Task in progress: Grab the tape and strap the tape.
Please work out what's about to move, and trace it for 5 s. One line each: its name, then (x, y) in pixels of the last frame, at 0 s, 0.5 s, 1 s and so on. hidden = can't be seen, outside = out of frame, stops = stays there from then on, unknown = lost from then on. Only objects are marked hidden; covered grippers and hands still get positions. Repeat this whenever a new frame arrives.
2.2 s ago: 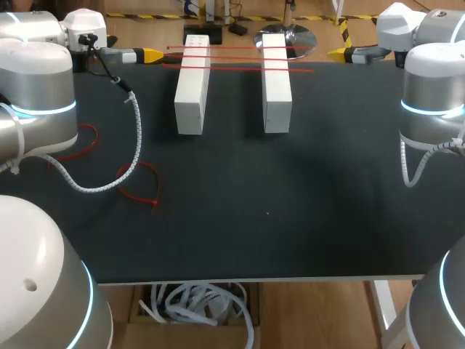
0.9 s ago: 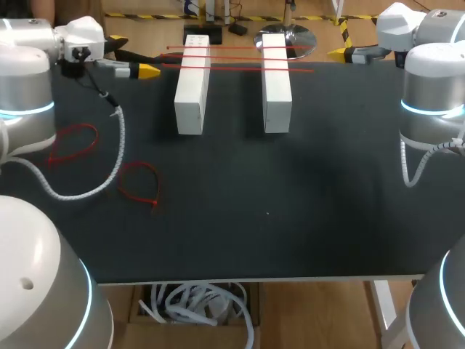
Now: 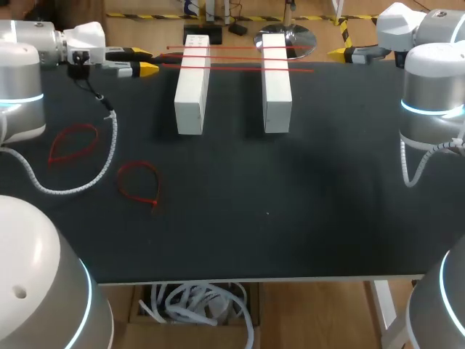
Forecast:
robot's left gripper: (149, 62) (152, 61) (153, 60) (153, 61) (159, 65) stops

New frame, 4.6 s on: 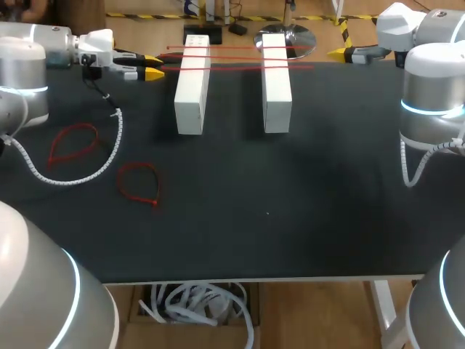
red zip tie: (237, 68) (237, 68) (237, 68) (237, 68) (237, 69) (240, 60) (248, 46) (257, 41) (266, 36) (274, 31) (282, 27)
robot's left gripper: (158, 68) (159, 67) (161, 67) (161, 67) (160, 63) (167, 46) (181, 33) (191, 30) (194, 26) (193, 25) (205, 22)

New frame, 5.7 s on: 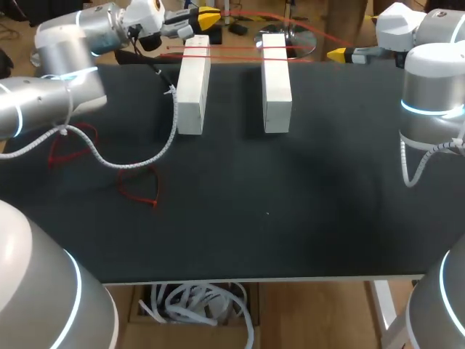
red zip tie: (292, 22) (297, 22) (300, 24) stops

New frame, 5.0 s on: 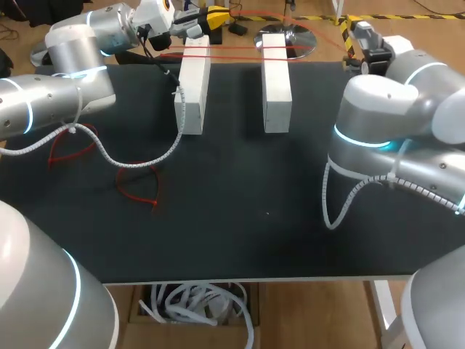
robot's right gripper: (348, 42) (354, 42) (358, 41) (359, 40) (357, 41) stops

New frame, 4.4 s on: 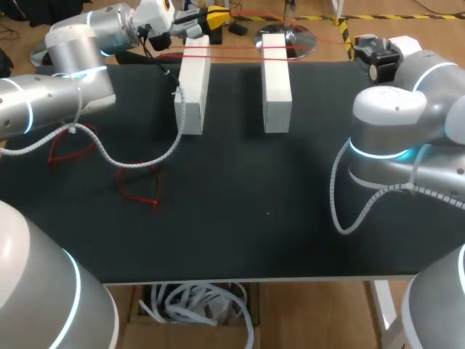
red zip tie: (306, 29) (307, 29) (307, 28) (307, 28) (312, 20) (312, 21) (310, 44) (308, 50) (308, 51) (310, 54) (312, 55)
robot's left gripper: (224, 13) (225, 16) (225, 16) (225, 15) (238, 17) (238, 15) (238, 14) (243, 8) (244, 11) (252, 23) (257, 16)

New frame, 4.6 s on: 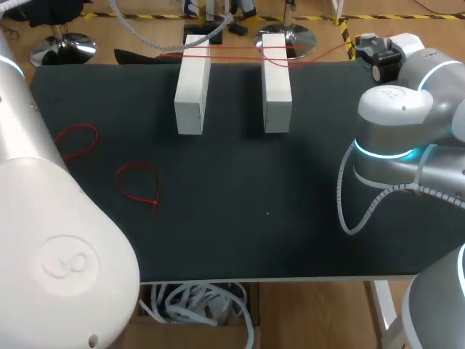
red zip tie: (311, 55) (312, 56) (313, 56) (314, 56) (315, 55) (318, 54) (320, 53) (323, 49) stops
robot's left gripper: (253, 23) (258, 15) (265, 13) stops
robot's right gripper: (355, 43) (355, 43) (355, 43) (355, 43) (358, 43) (359, 38) (360, 36) (368, 34) (369, 32) (364, 32) (361, 32)

